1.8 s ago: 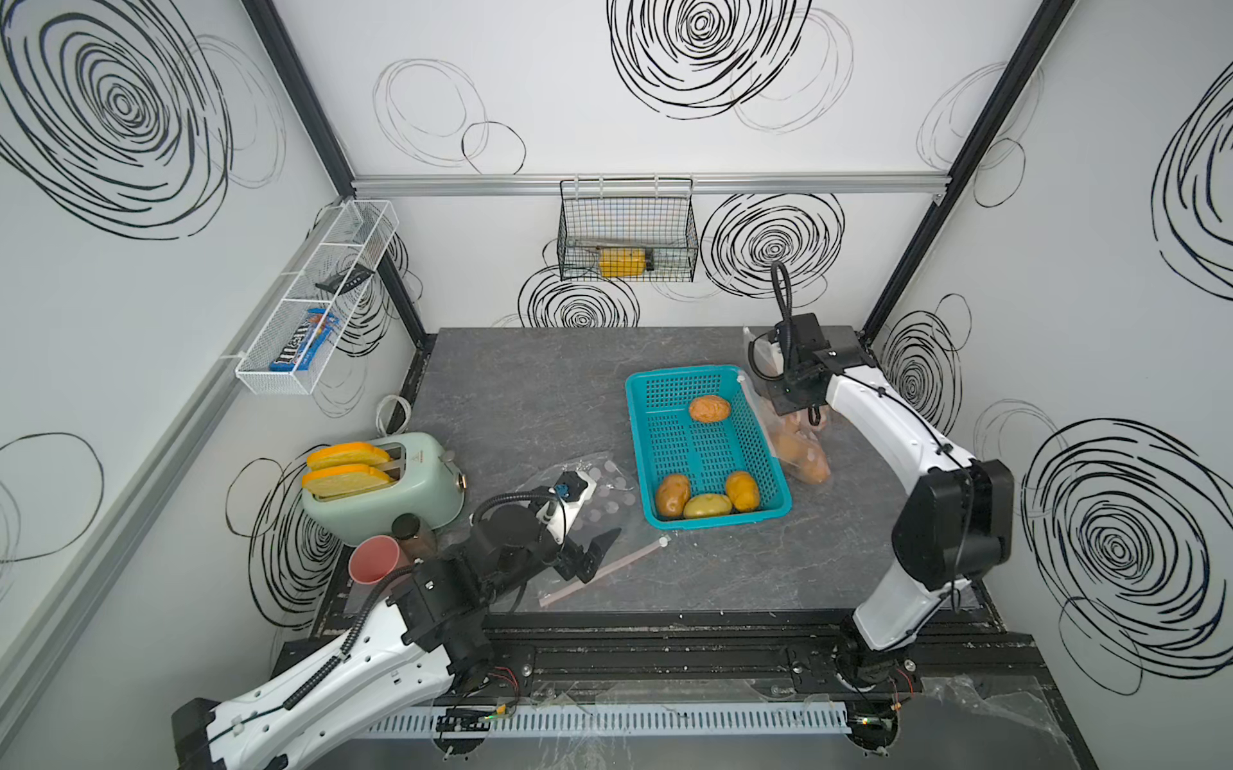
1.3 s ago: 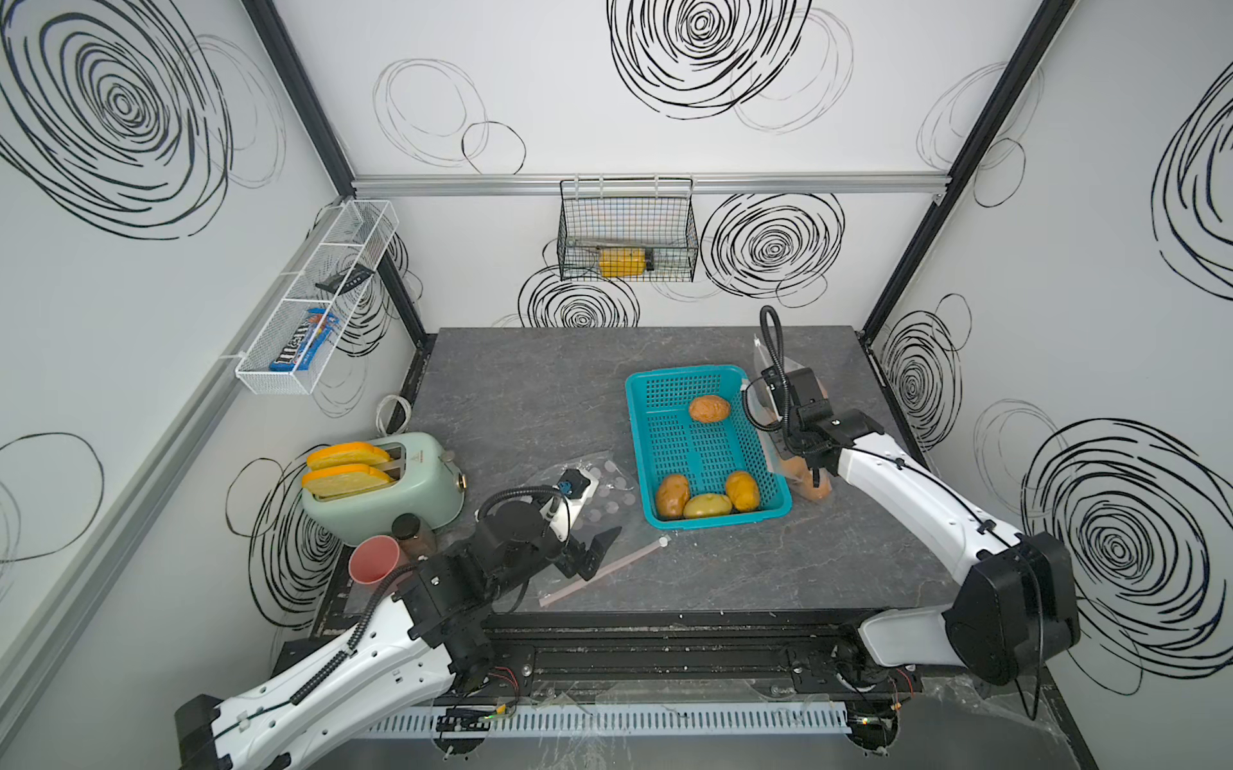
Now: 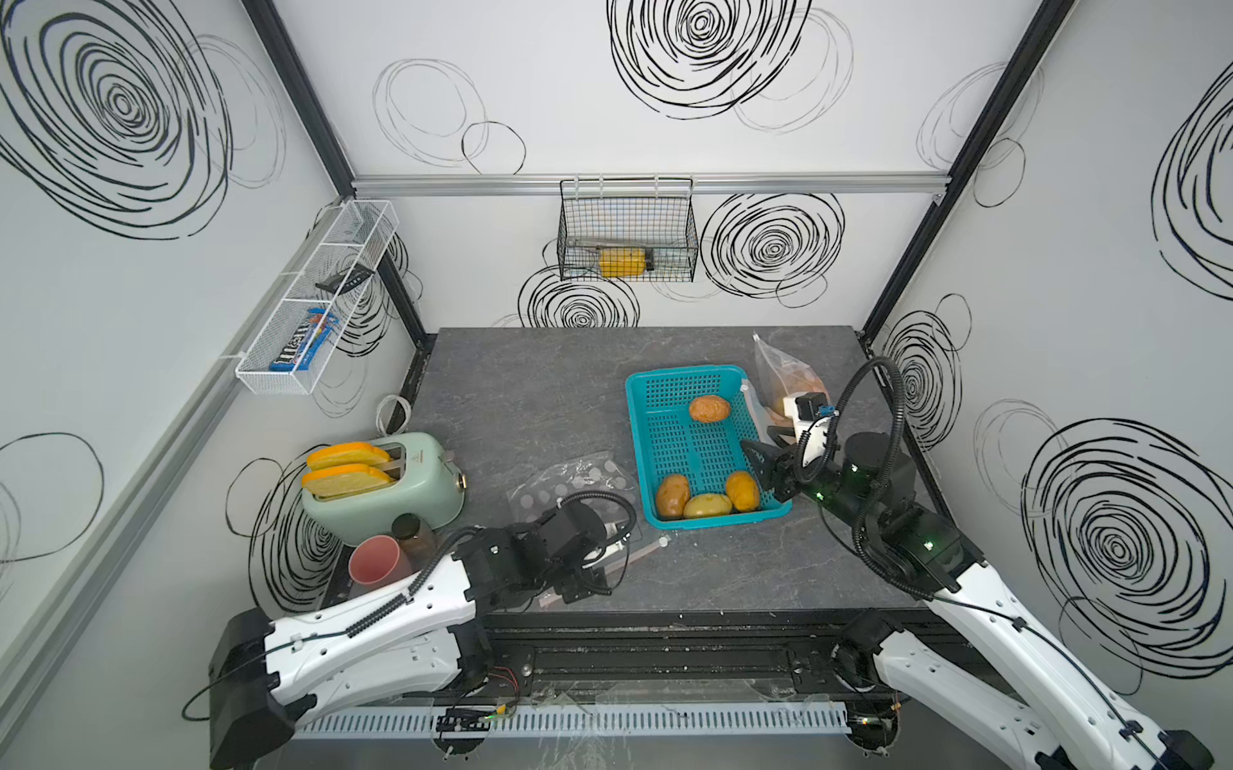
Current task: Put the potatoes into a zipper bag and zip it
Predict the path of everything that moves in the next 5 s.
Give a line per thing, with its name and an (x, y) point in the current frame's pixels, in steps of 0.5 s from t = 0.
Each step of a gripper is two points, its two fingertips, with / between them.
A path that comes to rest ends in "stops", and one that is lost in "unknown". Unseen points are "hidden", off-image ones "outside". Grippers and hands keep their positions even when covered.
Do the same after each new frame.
clear dotted zipper bag: (582, 518) (582, 518) (582, 516) (583, 512) (585, 506) (586, 501) (582, 494) (574, 478) (567, 464) (563, 453) (559, 443)
left gripper: (613, 587)/(603, 572) (628, 587)/(620, 572) (615, 583)/(607, 566) (610, 578)/(605, 563) (608, 570)/(605, 561) (606, 565)/(604, 560) (601, 549)/(599, 545) (591, 510)/(588, 506) (585, 483)/(582, 479) (583, 473)/(581, 469) (580, 462)/(580, 458)
right gripper: (757, 479)/(740, 443) (755, 489)/(738, 452) (751, 489)/(734, 454) (747, 489)/(731, 454) (743, 490)/(728, 455) (741, 492)/(724, 459) (741, 494)/(723, 461) (742, 495)/(725, 463) (722, 491)/(706, 462) (668, 478)/(656, 456) (614, 465)/(605, 450)

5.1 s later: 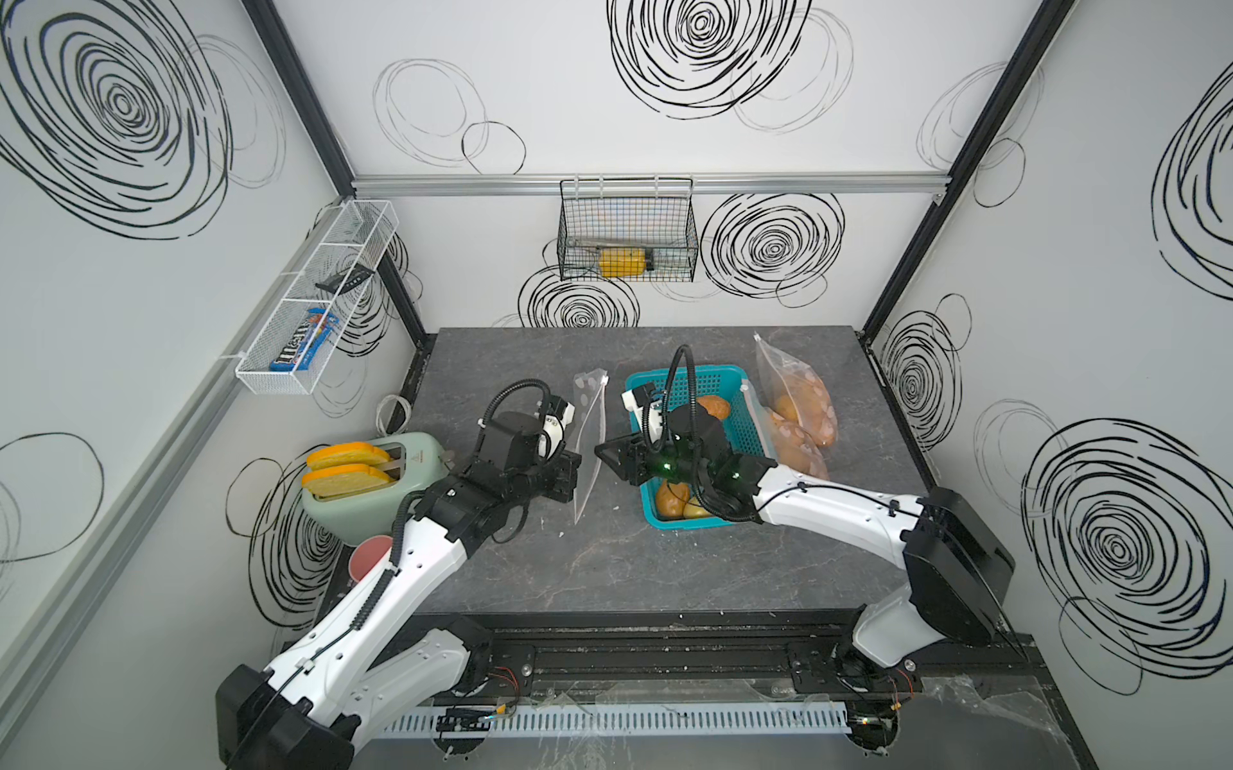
clear dotted zipper bag: (559, 441) (559, 452) (557, 455) (555, 451) (549, 459) (543, 466) (551, 479) stops
orange-brown potato: (709, 408) (709, 408) (709, 408) (709, 408) hidden hidden (709, 410) (707, 410) (695, 412) (668, 430) (664, 433)
right gripper: (603, 462)/(595, 449) (595, 463)/(590, 454) (593, 461)/(591, 456) (613, 452)/(610, 444) (649, 441)/(643, 425) (684, 430)/(675, 406) (699, 422)/(686, 398) (704, 424)/(686, 401) (699, 431)/(681, 409) (674, 453)/(659, 429) (671, 454)/(657, 428)

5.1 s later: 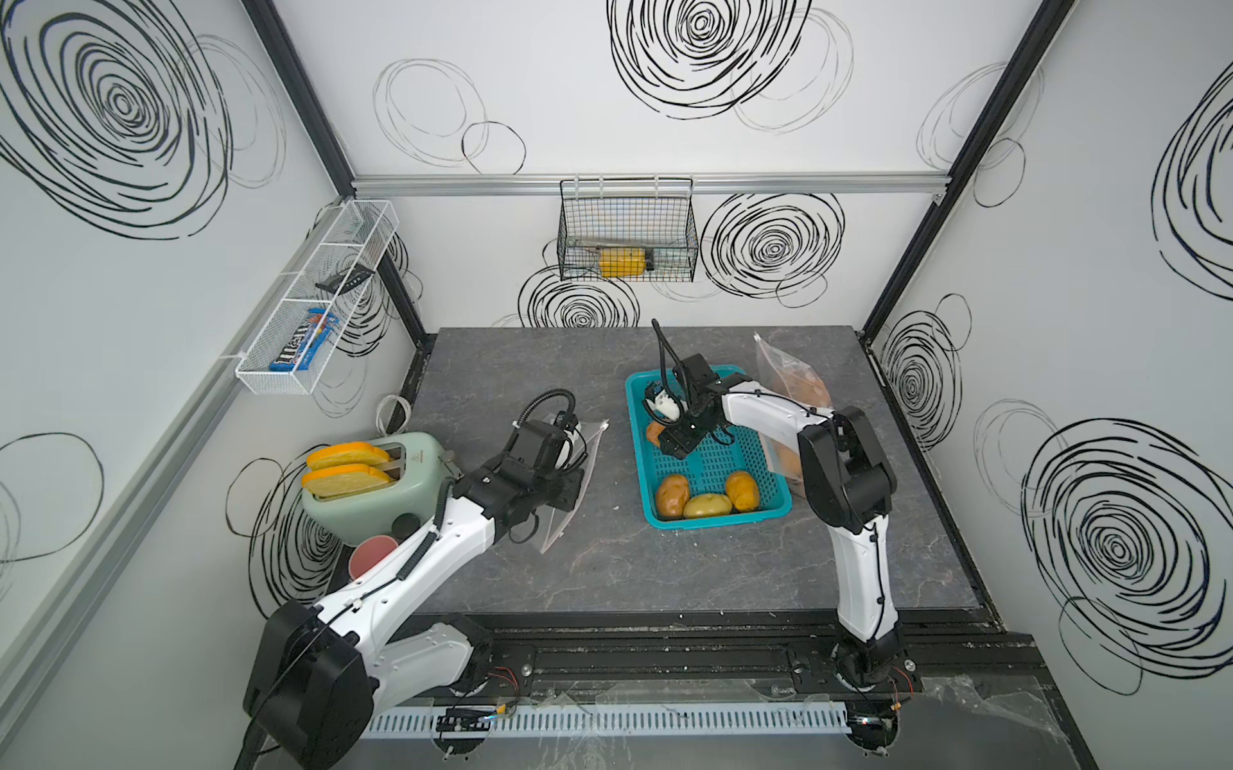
clear dotted zipper bag: (553, 479) (553, 479) (560, 481) (566, 476) (572, 470) (572, 469) (572, 468) (574, 463) (575, 471) (573, 481) (569, 481)
orange-brown potato: (663, 433) (655, 431) (653, 409) (634, 430) (613, 458) (608, 468) (603, 477) (601, 460) (600, 480) (568, 501) (545, 506)
right gripper: (670, 454)/(657, 427) (663, 450)/(653, 424) (648, 429)/(661, 405) (626, 449)/(645, 426) (603, 475)/(624, 452) (597, 484)/(614, 460) (591, 493)/(603, 468) (598, 477)/(605, 455) (597, 476)/(604, 454) (602, 476)/(611, 459) (604, 490)/(614, 475)

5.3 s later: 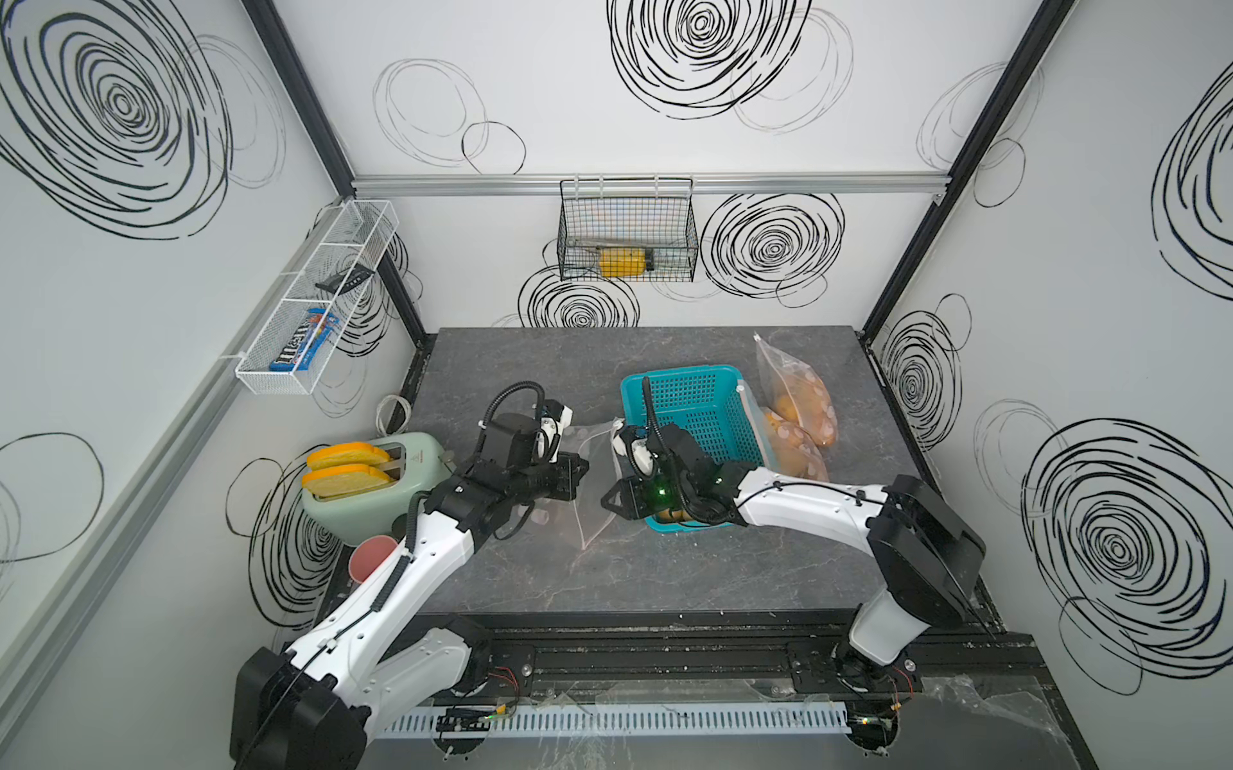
brown potato: (670, 499) (670, 499) (670, 499) (670, 499) (670, 499) (668, 498) (669, 487) (679, 485) (672, 482) (634, 464) (599, 477)
left gripper: (588, 466)/(588, 462) (568, 460)/(568, 457) (562, 464)/(562, 460) (565, 474)/(565, 470) (567, 482)/(567, 478) stops
right gripper: (601, 504)/(611, 491) (601, 492)/(609, 480) (619, 490)/(622, 476) (649, 495)/(643, 477) (672, 500)/(660, 479) (669, 504)/(654, 485) (666, 492)/(651, 474) (671, 491)/(659, 466) (663, 488)/(658, 465) (618, 475)/(645, 460) (582, 485)/(611, 470)

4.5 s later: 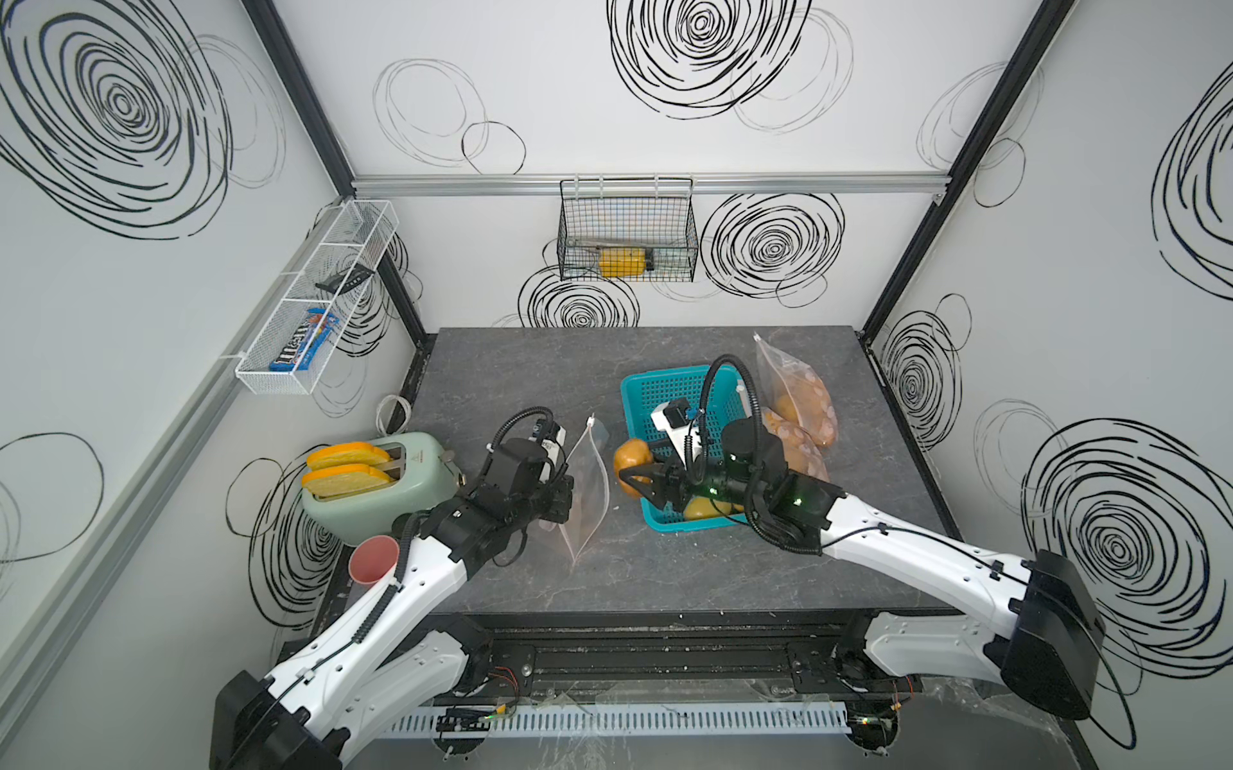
brown potato: (634, 464) (599, 477) (593, 481) (580, 477) (565, 506) (561, 510) (560, 510) (559, 510) hidden hidden hidden
yellow potato: (707, 506) (707, 506) hidden hidden hidden (707, 506) (707, 506) (707, 506) (707, 506) (690, 494) (681, 485)
right gripper: (618, 475)/(645, 460) (582, 485)/(611, 470) (576, 489)/(603, 474) (569, 480)/(588, 462) (579, 481)/(574, 462) (625, 471)/(612, 451) (688, 476)/(670, 455) (714, 492)/(690, 472) (722, 507)/(694, 489) (712, 515)/(689, 491) (700, 513)/(683, 485)

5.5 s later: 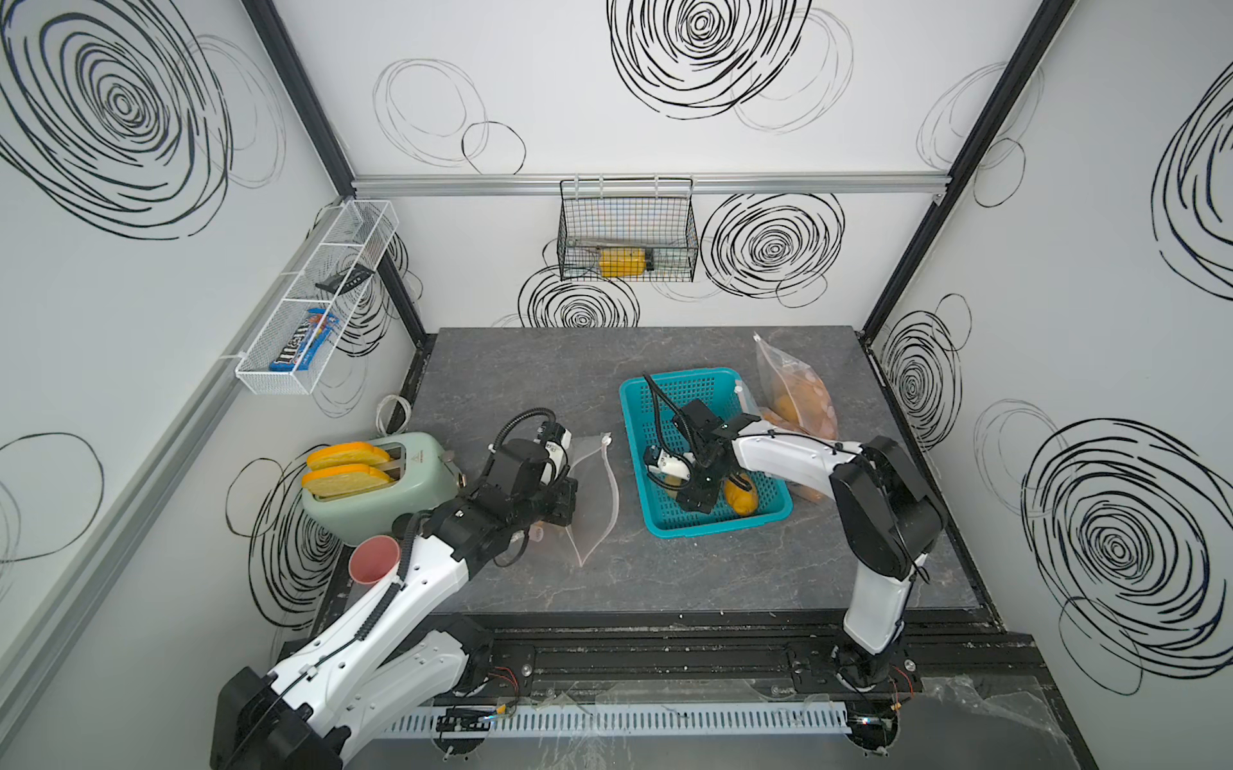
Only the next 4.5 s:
yellow potato: (672, 475) (669, 466) (651, 466) (617, 485) (595, 481) (588, 472) (585, 487) (582, 515) stops
right gripper: (686, 506)/(674, 475) (672, 493)/(672, 462) (642, 493)/(667, 466) (606, 508)/(632, 481) (582, 498)/(606, 472) (575, 486)/(594, 460) (576, 479)/(591, 454) (610, 467)/(615, 446) (686, 466)/(672, 443) (705, 499)/(692, 472)

